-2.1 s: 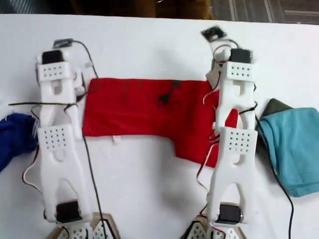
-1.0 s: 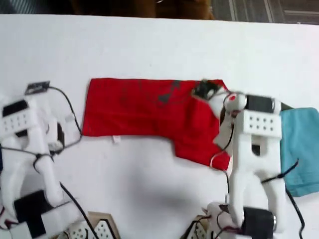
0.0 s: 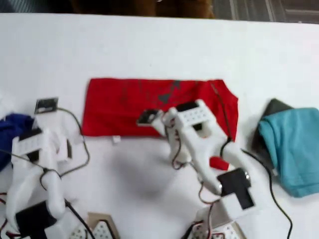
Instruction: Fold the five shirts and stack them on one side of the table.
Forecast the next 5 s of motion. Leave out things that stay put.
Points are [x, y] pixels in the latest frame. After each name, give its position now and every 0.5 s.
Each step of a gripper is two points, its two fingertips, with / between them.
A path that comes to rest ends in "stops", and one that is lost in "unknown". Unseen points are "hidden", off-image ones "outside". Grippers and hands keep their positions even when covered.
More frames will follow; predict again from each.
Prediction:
right gripper: [187, 165]/[195, 160] [188, 150]/[196, 146] [188, 139]/[200, 135] [184, 157]/[197, 153] [188, 164]/[193, 160] [191, 150]/[196, 147] [194, 137]/[199, 134] [197, 123]/[201, 121] [192, 116]/[197, 113] [192, 105]/[200, 103] [212, 114]/[220, 111]

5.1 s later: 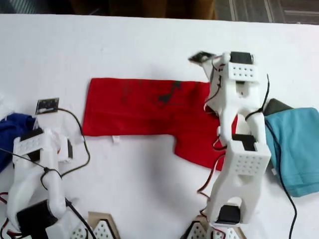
right gripper: [217, 117]/[225, 114] [219, 112]/[227, 109] [221, 107]/[229, 105] [207, 134]/[217, 131] [185, 166]/[196, 161] [185, 162]/[193, 158] [188, 143]/[195, 140] [190, 124]/[196, 121] [194, 113]/[199, 111] [199, 135]/[208, 132] [205, 157]/[216, 153]

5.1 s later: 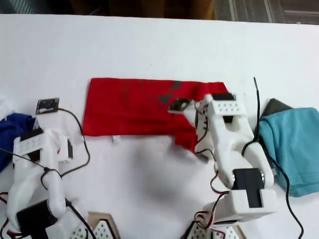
red printed shirt: [163, 113] [163, 113] [163, 112] [162, 110] [160, 107] stops
left gripper: [70, 159]/[68, 150] [70, 159]/[68, 150] [70, 159]/[68, 150] [70, 159]/[68, 150] [70, 159]/[68, 150] [70, 159]/[68, 150] [70, 159]/[68, 150] [70, 159]/[68, 150] [70, 159]/[68, 150] [68, 155]/[66, 147] [66, 139]/[61, 133]
right gripper: [206, 161]/[217, 157] [205, 162]/[212, 158] [201, 157]/[205, 154] [198, 145]/[202, 143] [204, 123]/[208, 120] [207, 112]/[211, 109] [213, 106]/[218, 104] [215, 98]/[222, 96] [205, 95]/[212, 93] [172, 112]/[178, 109] [180, 103]/[187, 100]

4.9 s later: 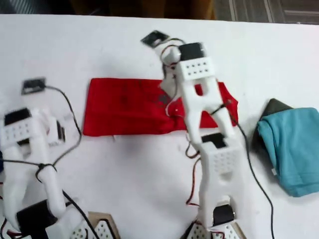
red printed shirt: [160, 107] [160, 107] [160, 107] [160, 107] [158, 106] [151, 104] stops
left gripper: [63, 140]/[60, 133] [76, 133]/[64, 130] [89, 125]/[73, 122] [96, 120]/[82, 118] [92, 118]/[86, 116] [81, 107]/[78, 104] [82, 108]/[79, 105] [79, 117]/[76, 114] [88, 118]/[73, 115] [88, 112]/[67, 109] [85, 103]/[62, 100]
right gripper: [173, 101]/[180, 98] [207, 112]/[214, 109] [213, 116]/[220, 114] [217, 119]/[224, 117] [218, 120]/[225, 117] [234, 119]/[241, 117] [245, 120]/[252, 118] stops

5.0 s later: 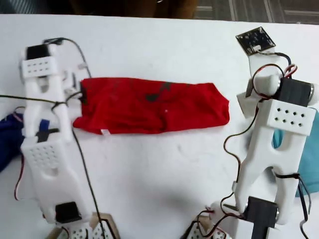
red printed shirt: [150, 106] [150, 106] [150, 106] [152, 106] [171, 104] [190, 100] [194, 104] stops
left gripper: [85, 103]/[62, 100] [101, 120]/[78, 118] [102, 121]/[83, 118] [100, 121]/[96, 118] [131, 96]/[127, 93] [183, 93]/[180, 90] [205, 109]/[200, 104] [198, 103]/[185, 95] [151, 92]/[138, 90] [159, 99]/[154, 97] [164, 104]/[160, 101]
right gripper: [247, 119]/[254, 117] [245, 118]/[252, 117] [245, 118]/[252, 117] [245, 118]/[252, 117] [248, 119]/[255, 117] [269, 125]/[276, 124] [281, 133]/[288, 132] [285, 135]/[292, 134] [251, 117]/[259, 116] [214, 95]/[227, 95] [210, 82]/[223, 83]

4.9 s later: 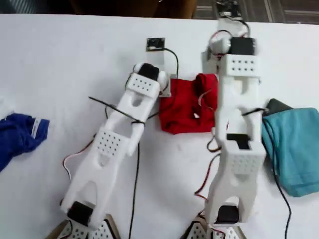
red printed shirt: [194, 105] [195, 105] [201, 105] [202, 105] [202, 105] [202, 105] [201, 105] [201, 105] [201, 105] [201, 107] [205, 115]
left gripper: [164, 105]/[160, 102] [164, 104]/[160, 101] [164, 104]/[160, 101] [143, 98]/[139, 96] [93, 100]/[90, 98] [69, 103]/[65, 100] [78, 103]/[74, 101] [132, 102]/[127, 99] [173, 112]/[169, 109] [179, 132]/[175, 129] [186, 143]/[182, 140]
right gripper: [210, 80]/[223, 81] [213, 91]/[222, 92] [234, 94]/[240, 95] [216, 92]/[223, 92] [193, 92]/[199, 91] [179, 94]/[185, 92] [183, 88]/[189, 87] [216, 89]/[222, 89] [236, 90]/[242, 90] [248, 92]/[254, 93] [238, 86]/[244, 87]

